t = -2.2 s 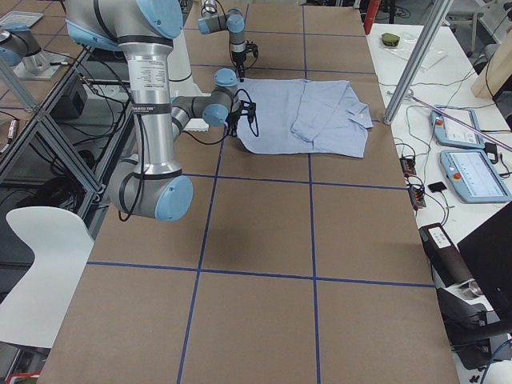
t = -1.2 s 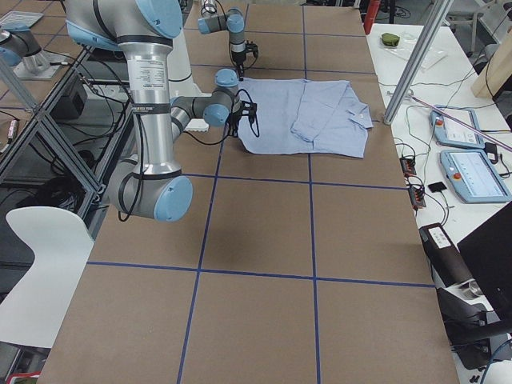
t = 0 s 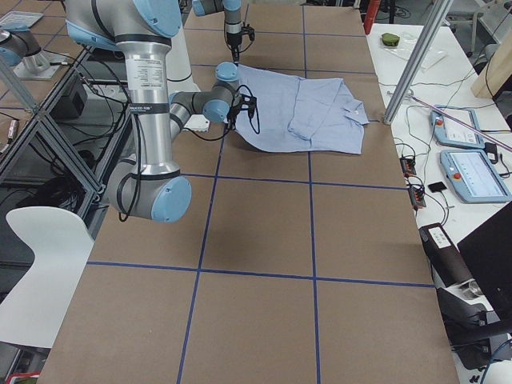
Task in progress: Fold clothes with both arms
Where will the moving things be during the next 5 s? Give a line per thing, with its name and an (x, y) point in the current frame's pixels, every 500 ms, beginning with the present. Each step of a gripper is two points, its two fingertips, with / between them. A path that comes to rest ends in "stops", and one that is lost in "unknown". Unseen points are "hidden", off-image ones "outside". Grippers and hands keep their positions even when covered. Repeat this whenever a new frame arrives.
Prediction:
light blue shirt: (300, 112) (301, 112) (301, 112) (302, 113) (302, 113) (303, 113) (303, 113) (303, 113) (301, 112) (295, 111) (288, 109)
robot's left gripper: (236, 66)/(236, 66) (237, 66)/(237, 66) (238, 66)/(238, 66) (240, 66)/(240, 66) (242, 65)/(242, 65) (242, 65)/(242, 65) (242, 65)/(242, 65) (240, 65)/(240, 65) (241, 65)/(241, 65) (237, 60)/(237, 60) (232, 55)/(232, 55)
robot's right gripper: (233, 129)/(233, 129) (235, 129)/(235, 130) (237, 132)/(237, 132) (237, 133)/(237, 133) (238, 133)/(238, 133) (239, 133)/(239, 133) (240, 133)/(240, 133) (243, 131)/(242, 131) (243, 130)/(243, 130) (241, 124)/(241, 124) (230, 116)/(229, 117)

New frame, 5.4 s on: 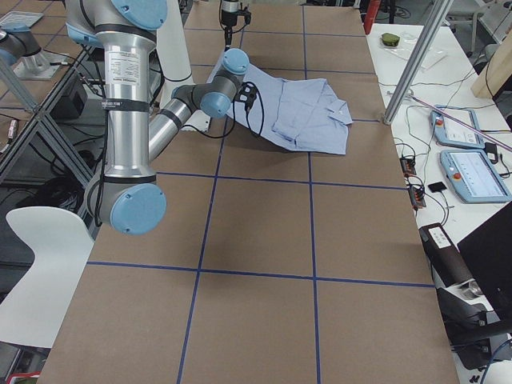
light blue shirt: (284, 108) (280, 109) (276, 110) (276, 111) (281, 113) (285, 114) (289, 114) (293, 114) (296, 114) stops
robot's left gripper: (229, 52)/(229, 52) (220, 48)/(220, 48) (217, 47)/(217, 47) (221, 53)/(221, 53) (238, 51)/(238, 51) (256, 55)/(256, 55) (271, 53)/(271, 54) (282, 54)/(282, 54) (292, 56)/(293, 56) (299, 59)/(300, 59) (305, 64)/(305, 64)
robot's right gripper: (222, 111)/(222, 112) (213, 105)/(213, 105) (212, 109)/(212, 109) (228, 117)/(228, 117) (244, 118)/(244, 118) (263, 118)/(263, 118) (279, 119)/(279, 119) (294, 122)/(294, 122) (304, 124)/(304, 124) (313, 127)/(313, 127) (319, 133)/(319, 133)

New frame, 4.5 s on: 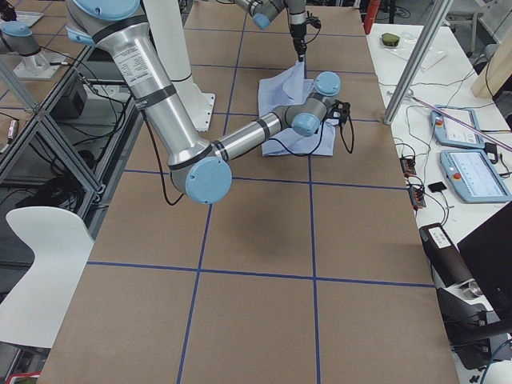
robot's left gripper: (300, 59)/(300, 60) (305, 64)/(305, 64) (308, 63)/(308, 63) (307, 63)/(308, 63) (306, 57)/(310, 62) (304, 51)/(310, 56) (301, 44)/(307, 49) (300, 39)/(306, 45) stops
robot's right gripper: (313, 127)/(313, 127) (319, 133)/(319, 133) (321, 133)/(321, 133) (322, 130)/(322, 130) (324, 125)/(322, 137) (308, 128)/(304, 147) (281, 138)/(278, 156) (276, 139)/(274, 156) (277, 142)/(275, 159) (275, 144)/(273, 159) (273, 150)/(273, 156)

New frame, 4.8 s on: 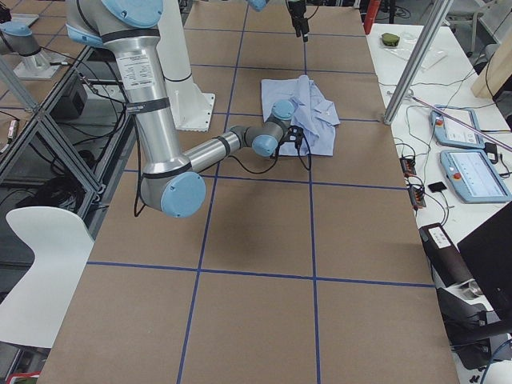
light blue shirt: (299, 118) (298, 118) (295, 120) (274, 131) (261, 138) stops
robot's left gripper: (300, 37)/(306, 42) (300, 37)/(306, 41) (299, 35)/(306, 40) (299, 34)/(305, 38) (299, 33)/(305, 38) (294, 37)/(299, 42) (260, 65)/(266, 71) (251, 81)/(257, 87) (252, 86)/(258, 94) (250, 90)/(256, 97) (251, 93)/(255, 98)
robot's right gripper: (274, 148)/(273, 158) (273, 151)/(272, 152) (265, 146)/(265, 146) (236, 142)/(236, 142) (208, 145)/(208, 145) (211, 134)/(211, 144) (237, 120)/(236, 142) (247, 118)/(246, 140) stops

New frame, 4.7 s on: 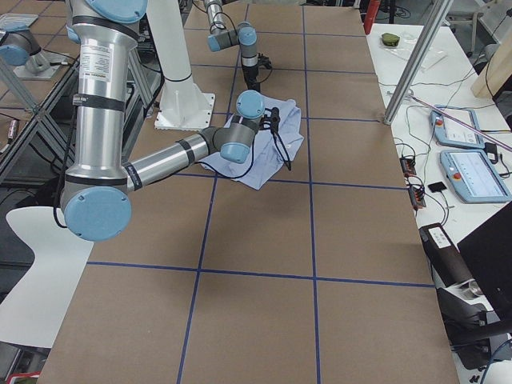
light blue shirt: (257, 140) (259, 136) (262, 132) (268, 126) (278, 119) (286, 120) stops
robot's left gripper: (250, 91)/(256, 98) (252, 94)/(254, 97) (254, 90)/(254, 90) (281, 81)/(281, 82) (313, 83)/(314, 84) (330, 88)/(330, 88) (334, 88)/(334, 89) (328, 81)/(332, 86) (310, 61)/(314, 66) (300, 48)/(303, 53) (297, 46)/(299, 52)
robot's right gripper: (248, 118)/(247, 141) (249, 118)/(248, 141) (250, 119)/(249, 141) (252, 119)/(251, 142) (254, 120)/(253, 143) (257, 122)/(255, 145) (259, 123)/(258, 145) (270, 117)/(269, 138) (274, 107)/(272, 126) (267, 98)/(268, 113) (270, 100)/(273, 111)

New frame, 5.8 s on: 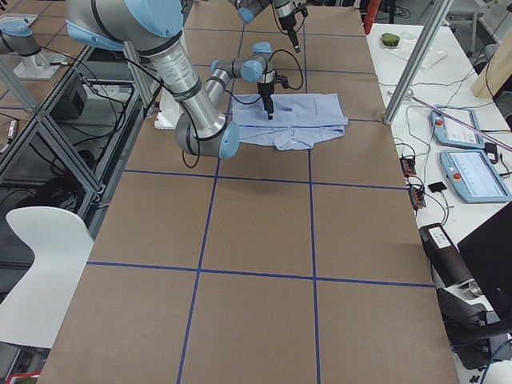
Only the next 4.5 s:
robot's right gripper: (266, 113)/(270, 121) (266, 119)/(270, 127) (267, 134)/(272, 143) (267, 145)/(273, 154) (278, 130)/(285, 139) (288, 125)/(295, 134) (287, 129)/(295, 138) (292, 135)/(300, 144) (301, 149)/(311, 158) (308, 148)/(318, 157)

